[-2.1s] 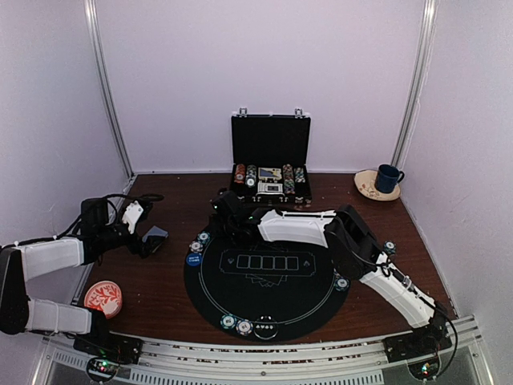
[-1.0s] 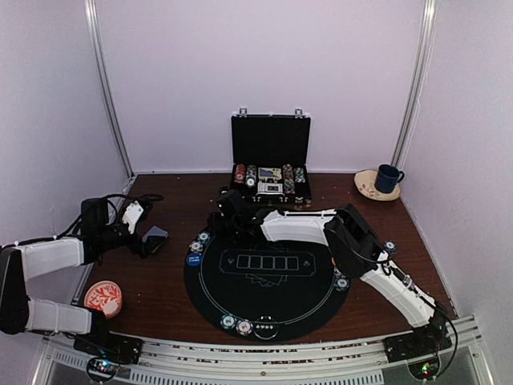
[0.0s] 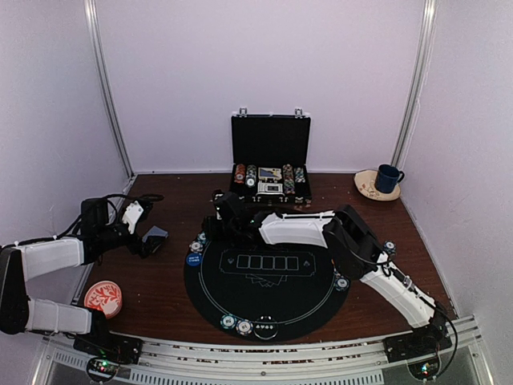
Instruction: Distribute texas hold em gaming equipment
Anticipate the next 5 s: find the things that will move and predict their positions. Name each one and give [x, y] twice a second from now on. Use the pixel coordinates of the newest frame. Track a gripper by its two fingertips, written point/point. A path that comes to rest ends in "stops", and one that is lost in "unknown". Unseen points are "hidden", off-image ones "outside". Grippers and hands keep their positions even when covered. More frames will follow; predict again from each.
robot's right gripper: [203, 227]/[218, 226] [207, 228]/[225, 226] [251, 212]/[279, 211] [335, 241]/[366, 249] [373, 249]/[399, 264] [374, 258]/[401, 269] [372, 259]/[393, 266] [372, 259]/[392, 265] [372, 260]/[388, 265] stops

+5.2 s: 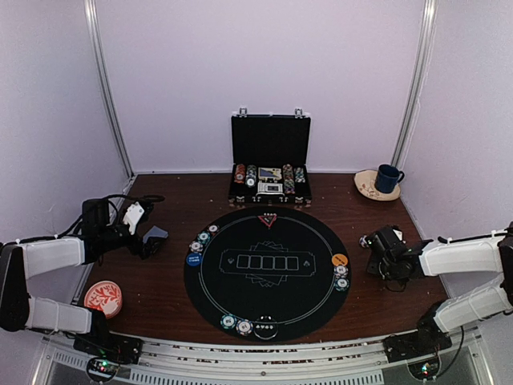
robot's right gripper: [373, 261]/[387, 265] [375, 261]/[386, 264] [361, 248]/[373, 251] [278, 260]/[291, 258] [223, 280]/[235, 275] [211, 300]/[221, 293] [205, 314]/[215, 305] [205, 315]/[215, 307] [205, 316]/[215, 307] [204, 321]/[216, 309] [206, 321]/[218, 308]

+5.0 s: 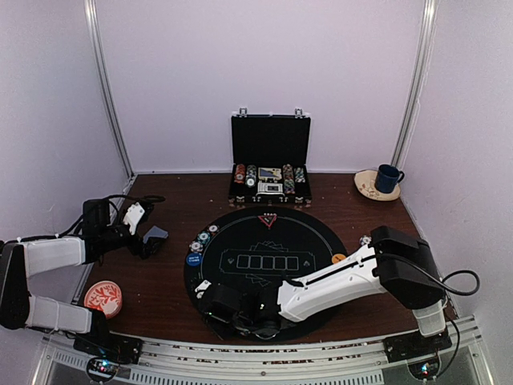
robot's right gripper: [206, 320]/[218, 308] [207, 319]/[218, 308] [206, 318]/[216, 308] [205, 318]/[219, 304] [212, 296]/[243, 274] [310, 260]/[343, 258] [366, 255]/[393, 267] [376, 263]/[403, 274] [369, 261]/[395, 268] [369, 265]/[390, 269] [371, 265]/[388, 268]

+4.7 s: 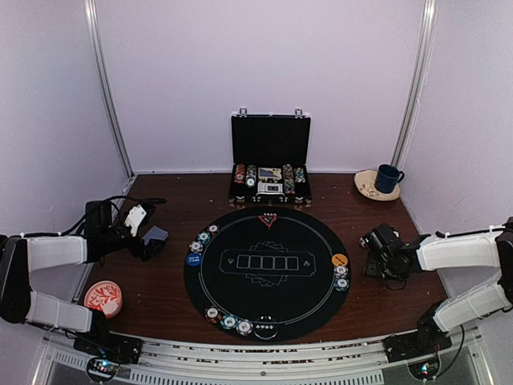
robot's right gripper: [370, 264]/[388, 268] [372, 265]/[387, 268] [373, 265]/[385, 268] [373, 259]/[385, 261] [341, 271]/[353, 270] [328, 293]/[342, 293] [330, 297]/[344, 297] [332, 299]/[345, 299] [330, 297]/[343, 297] [327, 296]/[346, 296] [313, 289]/[345, 289]

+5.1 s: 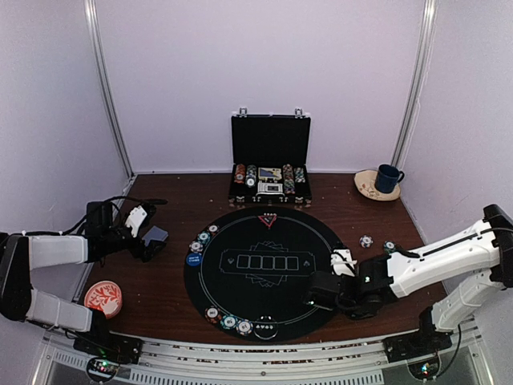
robot's left gripper: [149, 223]/[165, 244] [148, 223]/[165, 243] [148, 223]/[165, 243] [146, 219]/[164, 240] [148, 215]/[163, 234] [149, 224]/[162, 241] [148, 227]/[160, 242] [147, 230]/[160, 244] [147, 232]/[162, 245] [148, 234]/[165, 248] [143, 236]/[162, 248]
robot's right gripper: [313, 286]/[348, 285] [325, 243]/[359, 246] [339, 220]/[371, 223] [331, 220]/[362, 223] [313, 224]/[344, 225] [313, 227]/[344, 229] [311, 231]/[341, 231] [309, 233]/[340, 232] [307, 236]/[339, 235] stops

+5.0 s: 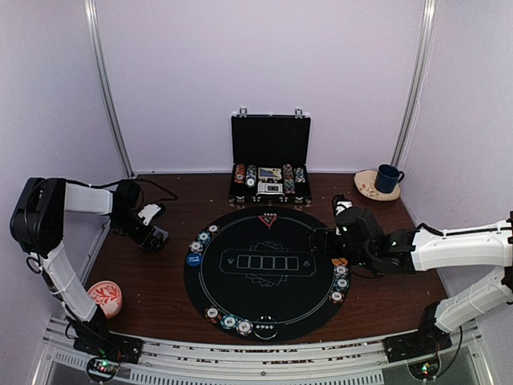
blue-backed card deck: [155, 239] [155, 239] [155, 239] [155, 239] [156, 242] [157, 249] [159, 255] stops
robot's left gripper: [143, 236]/[161, 248] [145, 238]/[161, 249] [145, 239]/[160, 249] [146, 240]/[158, 248] [149, 240]/[159, 250] [151, 247]/[159, 258] [152, 252]/[159, 264] [152, 251]/[159, 262] [151, 253]/[157, 263] [151, 253]/[161, 268] [152, 249]/[163, 266]
robot's right gripper: [306, 237]/[337, 235] [306, 237]/[337, 235] [306, 238]/[337, 236] [304, 238]/[335, 236] [266, 235]/[297, 231] [213, 225]/[240, 225] [193, 232]/[216, 235] [191, 232]/[213, 236] [191, 236]/[214, 238] stops

